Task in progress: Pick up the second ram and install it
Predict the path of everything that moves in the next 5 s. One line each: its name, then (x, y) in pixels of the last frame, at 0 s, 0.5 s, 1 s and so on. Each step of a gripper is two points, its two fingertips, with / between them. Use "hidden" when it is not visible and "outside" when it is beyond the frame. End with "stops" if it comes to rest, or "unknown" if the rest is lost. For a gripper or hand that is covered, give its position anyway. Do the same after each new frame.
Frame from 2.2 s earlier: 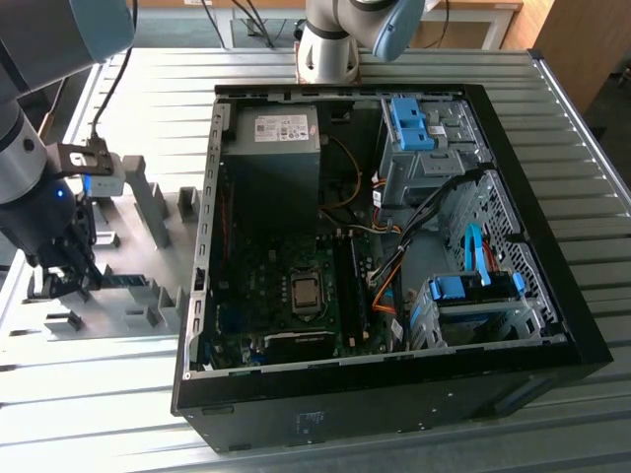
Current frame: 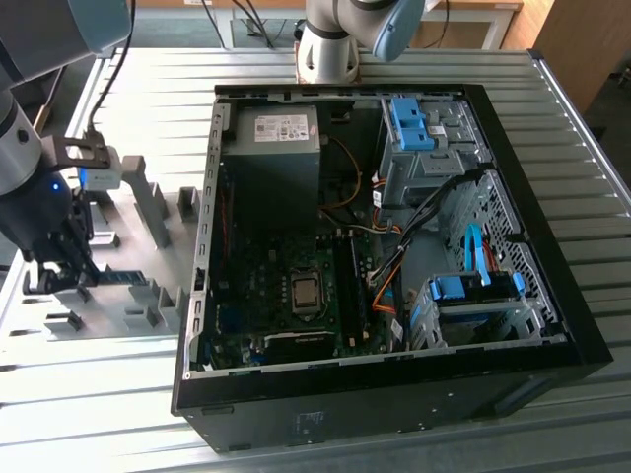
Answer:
green RAM stick: (102, 278) (101, 277) (100, 277) (100, 276) (100, 275) (99, 275) (98, 274) (97, 273) (97, 271) (95, 270) (93, 267)
black robot gripper: (91, 286)/(93, 279) (90, 285)/(92, 278) (90, 285)/(92, 278) (90, 284)/(92, 277) (89, 283)/(91, 276) (88, 282)/(90, 276) (87, 281)/(89, 275) (87, 281)/(89, 274) (86, 279)/(88, 272) (85, 278)/(87, 271) (83, 275)/(85, 268)

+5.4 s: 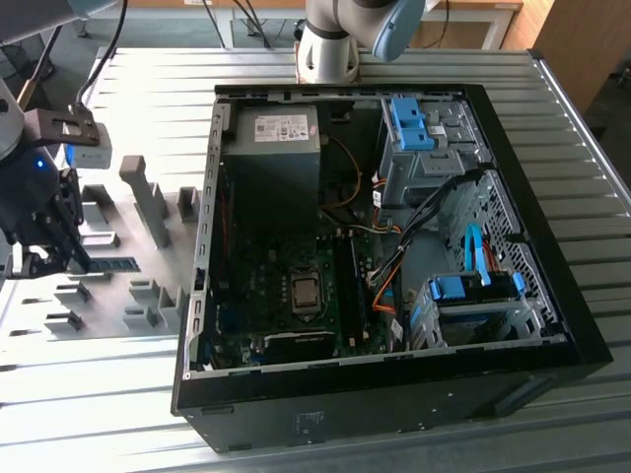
green RAM stick: (92, 265) (90, 263) (89, 260) (87, 258) (87, 257) (87, 256) (86, 255) (84, 254) (83, 253) (81, 250) (79, 246)
black robot gripper: (81, 273)/(83, 266) (79, 270)/(81, 264) (77, 268)/(79, 261) (75, 266)/(77, 259) (75, 265)/(77, 258) (75, 264)/(77, 257) (74, 263)/(76, 256) (72, 262)/(74, 255) (71, 260)/(73, 254) (69, 258)/(72, 251) (67, 254)/(69, 247)

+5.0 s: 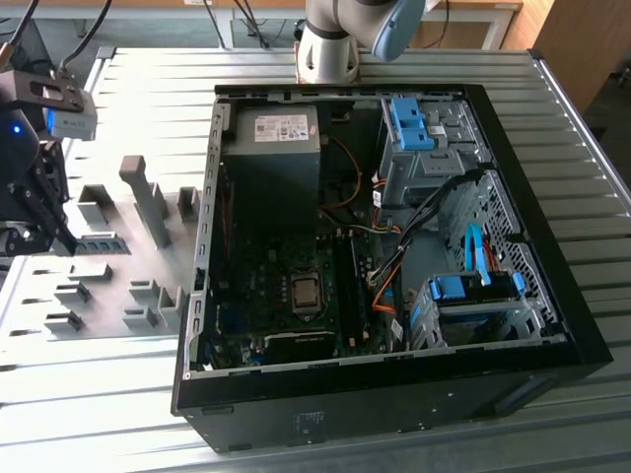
green RAM stick: (79, 246) (77, 244) (76, 243) (75, 241) (74, 240) (73, 239) (71, 237) (69, 234) (61, 226) (48, 209) (42, 200)
black robot gripper: (67, 254)/(69, 247) (64, 252)/(66, 245) (63, 251)/(65, 244) (62, 249)/(64, 242) (61, 248)/(63, 241) (60, 246)/(62, 240) (60, 245)/(61, 238) (57, 242)/(59, 235) (50, 234)/(52, 227) (37, 218)/(40, 211) (30, 208)/(33, 201)

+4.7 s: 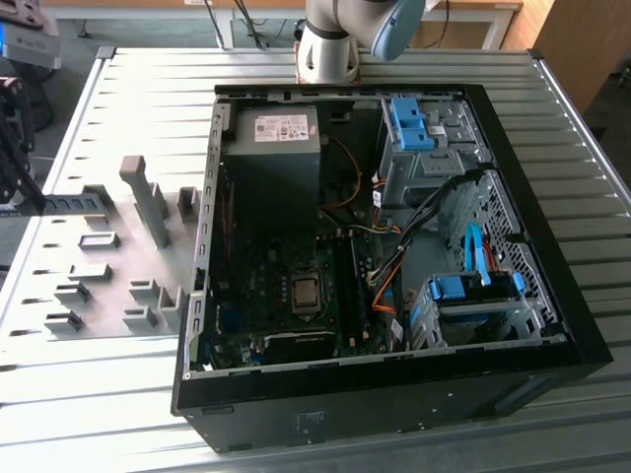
green RAM stick: (45, 205) (39, 196) (31, 186) (24, 180) (23, 178) (27, 177) (33, 176) (47, 176) (50, 175) (47, 170) (45, 168)
black robot gripper: (34, 214)/(36, 207) (27, 204)/(30, 197) (19, 195)/(22, 188) (13, 189)/(15, 182) (11, 187)/(14, 180) (15, 186)/(18, 179) (22, 186)/(25, 178) (36, 185)/(39, 177) (39, 184)/(42, 176) (36, 179)/(39, 171) (35, 176)/(37, 169)

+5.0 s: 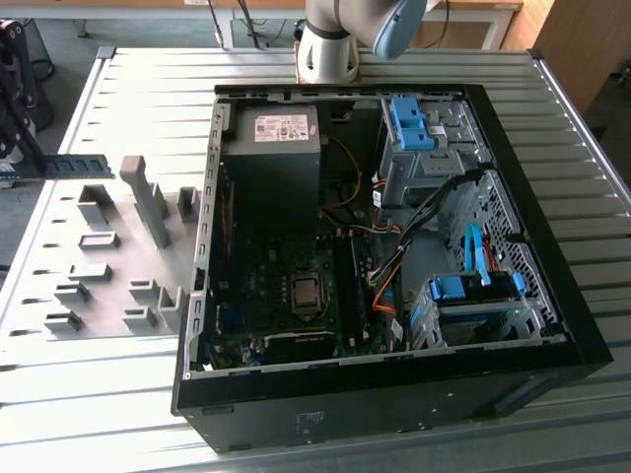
green RAM stick: (45, 168) (48, 167) (51, 167) (54, 167) (57, 167) (62, 167) (66, 167) (71, 167) (74, 167) (81, 166) (88, 166)
black robot gripper: (35, 176)/(37, 169) (38, 176)/(41, 169) (41, 176)/(44, 169) (44, 176)/(47, 169) (47, 176)/(50, 169) (52, 176)/(55, 169) (57, 176)/(60, 169) (61, 176)/(64, 169) (64, 176)/(67, 169) (71, 176)/(74, 168) (78, 176)/(81, 168)

